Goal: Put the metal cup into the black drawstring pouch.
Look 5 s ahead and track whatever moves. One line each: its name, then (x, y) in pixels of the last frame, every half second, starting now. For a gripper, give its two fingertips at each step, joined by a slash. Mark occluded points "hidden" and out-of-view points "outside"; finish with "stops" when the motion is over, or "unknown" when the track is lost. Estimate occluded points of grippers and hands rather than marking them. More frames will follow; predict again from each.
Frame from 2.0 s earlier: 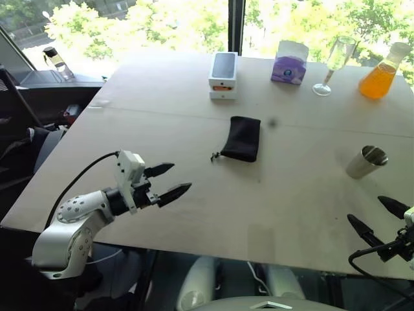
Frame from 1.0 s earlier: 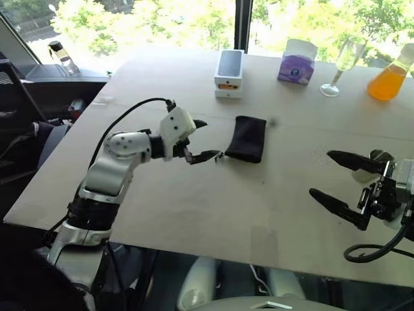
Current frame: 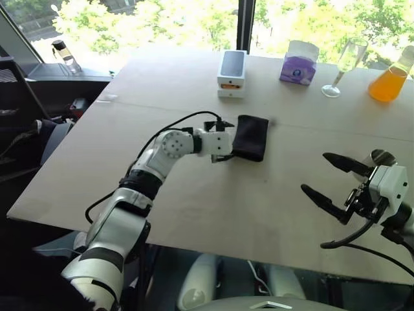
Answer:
black drawstring pouch: (250, 138) (253, 135) (250, 130) (254, 134) (257, 135) (262, 135) (265, 139) (263, 145) (258, 145) (252, 138) (251, 129)
metal cup: (375, 165) (375, 165) (371, 163) (371, 163) (371, 163) (341, 159) (289, 151) (277, 150) hidden hidden hidden
left gripper: (235, 126)/(238, 154) (246, 131)/(247, 150) (249, 130)/(249, 133) (255, 136)/(255, 139) (258, 136)/(258, 139) (265, 136)/(265, 139) (273, 137)/(272, 139) (279, 138)/(279, 141) (276, 137)/(276, 141) (270, 140)/(270, 144) (272, 129)/(271, 132)
right gripper: (323, 154)/(301, 186) (323, 156)/(301, 187) (337, 153)/(310, 178) (369, 134)/(342, 155) (370, 147)/(354, 163) (344, 149)/(336, 158) (298, 146)/(293, 151) (284, 145)/(280, 150) (268, 146)/(264, 150) (257, 144)/(254, 148) (254, 135)/(250, 140)

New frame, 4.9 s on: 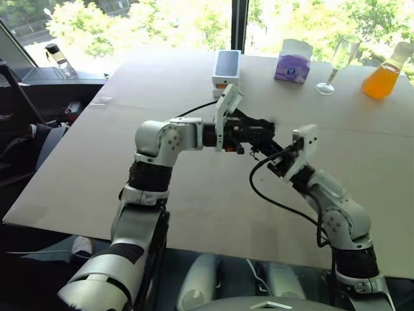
black drawstring pouch: (251, 129) (249, 128) (251, 126) (260, 140) (269, 146) (277, 143) (279, 141) (279, 141) (279, 141) (277, 141) (275, 140)
left gripper: (272, 131)/(271, 134) (272, 121)/(271, 124) (268, 137)/(268, 141) (274, 145)/(274, 148) (280, 146)/(280, 150) (285, 139)/(285, 142) (287, 136)/(287, 140) (287, 137)/(287, 141) (287, 138)/(287, 142) (285, 137)/(285, 142) (282, 133)/(282, 142)
right gripper: (256, 136)/(252, 141) (247, 133)/(243, 137) (257, 134)/(254, 139) (263, 143)/(258, 149) (273, 152)/(266, 159) (270, 168)/(265, 173) (270, 168)/(266, 171) (272, 163)/(268, 166) (274, 158)/(271, 162) (278, 159)/(275, 162) (283, 161)/(281, 164)

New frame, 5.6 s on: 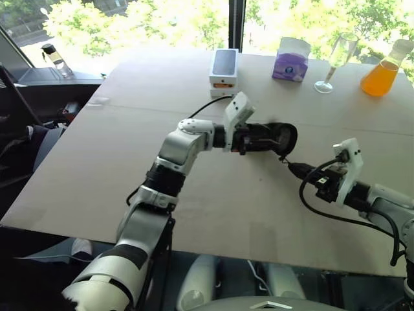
black drawstring pouch: (272, 138) (280, 143) (284, 147) (285, 146) (286, 145) (284, 146) (281, 148) (278, 151) (283, 146) stops
left gripper: (279, 129)/(278, 142) (280, 122)/(278, 147) (287, 122)/(284, 150) (291, 123)/(287, 149) (294, 124)/(290, 149) (295, 125)/(290, 145) (293, 128)/(290, 141) (292, 131)/(290, 137) stops
right gripper: (290, 163)/(288, 166) (296, 138)/(295, 141) (296, 133)/(295, 137) (294, 132)/(293, 136) (293, 131)/(292, 134) (295, 126)/(293, 129) (300, 117)/(297, 121) (304, 108)/(301, 113) (299, 122)/(289, 137) (294, 124)/(285, 139) (287, 124)/(284, 129)

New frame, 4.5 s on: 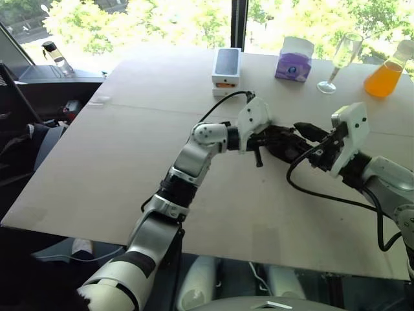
black drawstring pouch: (284, 145) (284, 144) (283, 135) (276, 133) (267, 145) (274, 137) (272, 133) (265, 129) (261, 124) (266, 139) (284, 149)
left gripper: (294, 130)/(293, 136) (294, 131)/(293, 136) (293, 117)/(292, 124) (287, 115)/(286, 121) (274, 137)/(272, 143) (283, 129)/(283, 133) (287, 119)/(287, 124) (290, 110)/(290, 114) (296, 93)/(297, 96) (290, 105)/(288, 111) (291, 115)/(281, 132)
right gripper: (294, 124)/(285, 139) (287, 124)/(284, 129) (302, 83)/(299, 87) (319, 49)/(316, 53) outside (348, 64)/(344, 67) (315, 103)/(303, 109) (297, 119)/(282, 127) (272, 132)/(255, 146) (292, 142)/(275, 153) (344, 150)/(323, 159)

